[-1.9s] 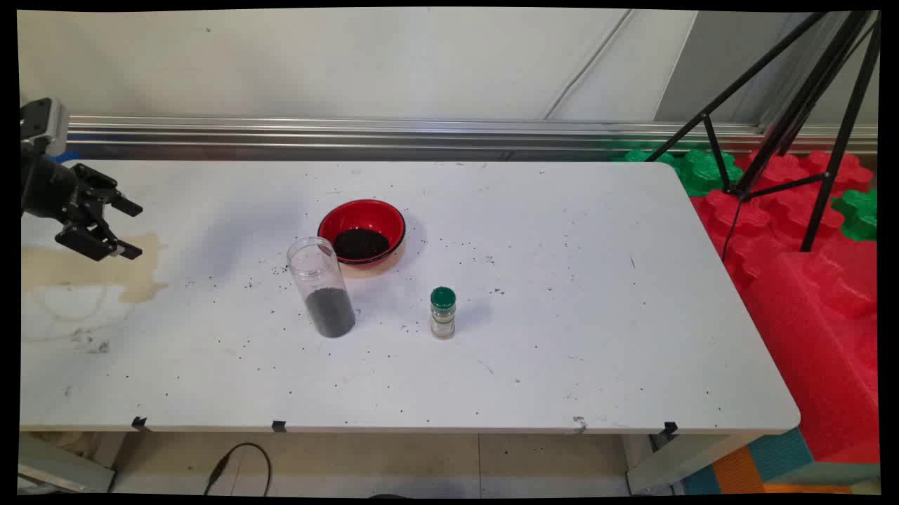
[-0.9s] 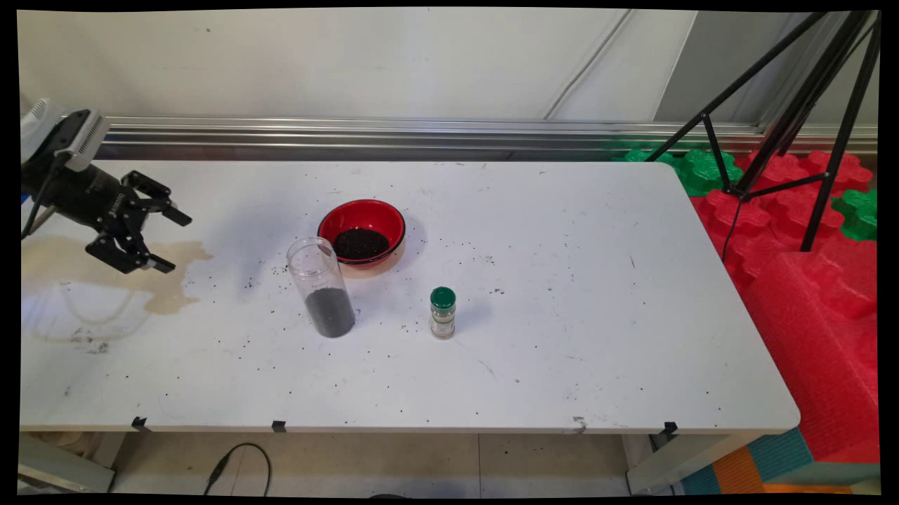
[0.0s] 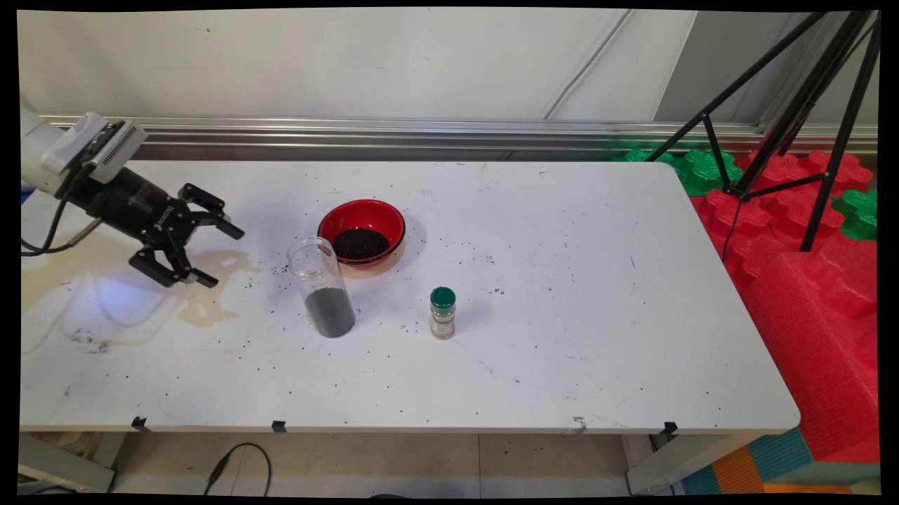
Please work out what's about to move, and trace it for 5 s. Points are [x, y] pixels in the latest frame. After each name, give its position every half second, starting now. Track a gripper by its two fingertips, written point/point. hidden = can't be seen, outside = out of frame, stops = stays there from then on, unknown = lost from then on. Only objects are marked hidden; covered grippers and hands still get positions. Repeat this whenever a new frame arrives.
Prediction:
clear bottle with dark granules: [322, 288] [322, 288] [322, 288] [322, 288] [322, 288] [322, 287] [324, 286] [327, 284] [331, 281] [338, 269] [349, 244]
black two-finger gripper: [242, 236]/[215, 283] [270, 242]/[242, 291] [292, 247]/[264, 296] [312, 251]/[286, 300] [326, 256]/[305, 303] [335, 259]/[317, 304] [339, 260]/[326, 303] [343, 263]/[335, 298] [346, 263]/[342, 293] [351, 251]/[348, 282] [361, 226]/[360, 256]

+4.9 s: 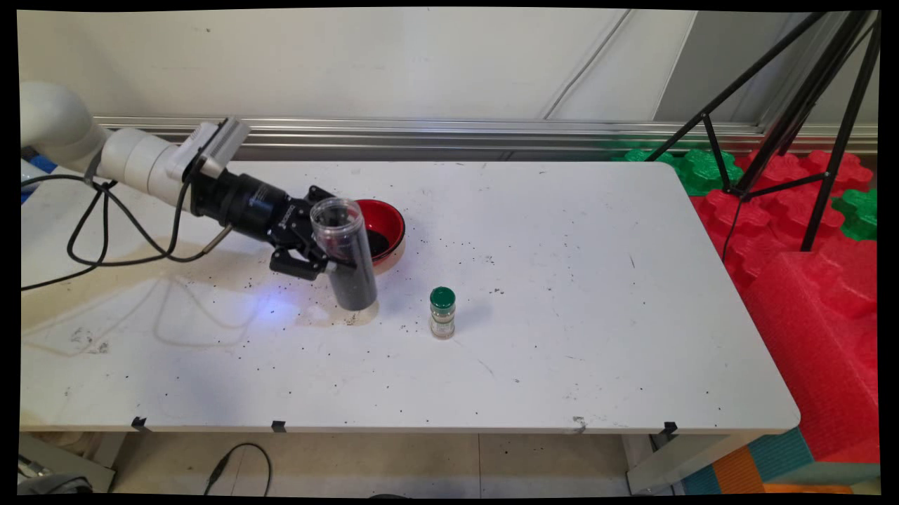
clear bottle with dark granules: [346, 254] [360, 216] [374, 179] [384, 144] [382, 121] [369, 118] [362, 123] [357, 129] [352, 135] [349, 144] [352, 152]
black two-finger gripper: [358, 236]/[355, 267] [370, 199]/[372, 228] [381, 162]/[389, 189] [390, 128]/[401, 155] [386, 107]/[398, 135] [376, 103]/[382, 134] [371, 107]/[374, 139] [368, 113]/[368, 146] [366, 118]/[362, 153] [367, 129]/[358, 162] [370, 141]/[356, 170]

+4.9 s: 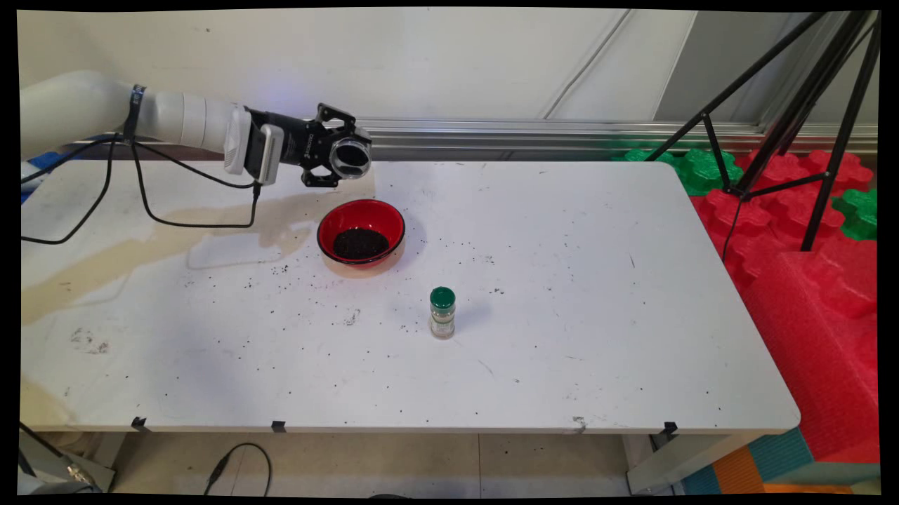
clear bottle with dark granules: [351, 151] [354, 156] [357, 160] [362, 159] [365, 153] [367, 147] stops
black two-finger gripper: [369, 140]/[355, 170] [373, 146]/[358, 173] [377, 151]/[361, 176] [380, 154]/[364, 176] [381, 154]/[367, 175] stops

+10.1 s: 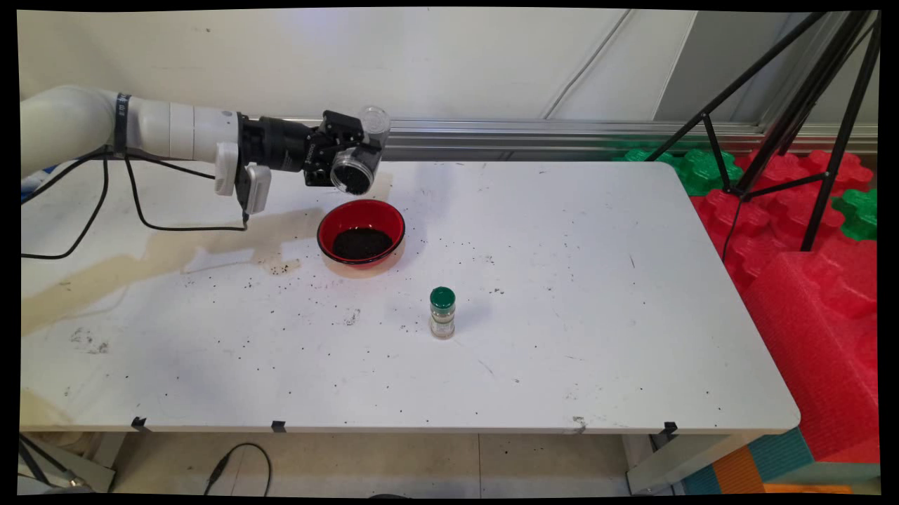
clear bottle with dark granules: [361, 150] [358, 148] [355, 146] [353, 140] [353, 138] [353, 135] [352, 133] [347, 142] [337, 170] [327, 205] [316, 240]
black two-finger gripper: [381, 144]/[367, 173] [378, 137]/[365, 170] [377, 130]/[367, 167] [372, 123]/[367, 162] [365, 120]/[368, 157] [361, 118]/[369, 149] [358, 115]/[369, 142] [352, 123]/[364, 150] [344, 150]/[353, 178] [335, 185]/[340, 216] [327, 221]/[328, 255]

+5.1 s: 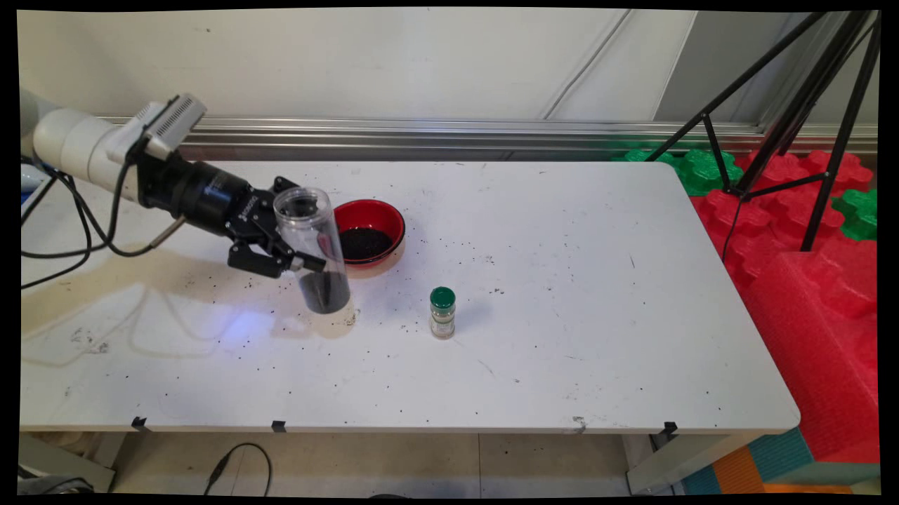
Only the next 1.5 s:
clear bottle with dark granules: [313, 250] [315, 265] [317, 279] [319, 293]
black two-finger gripper: [324, 230]/[324, 265] [327, 245]/[326, 280] [330, 260]/[327, 295] [333, 274]/[329, 309]

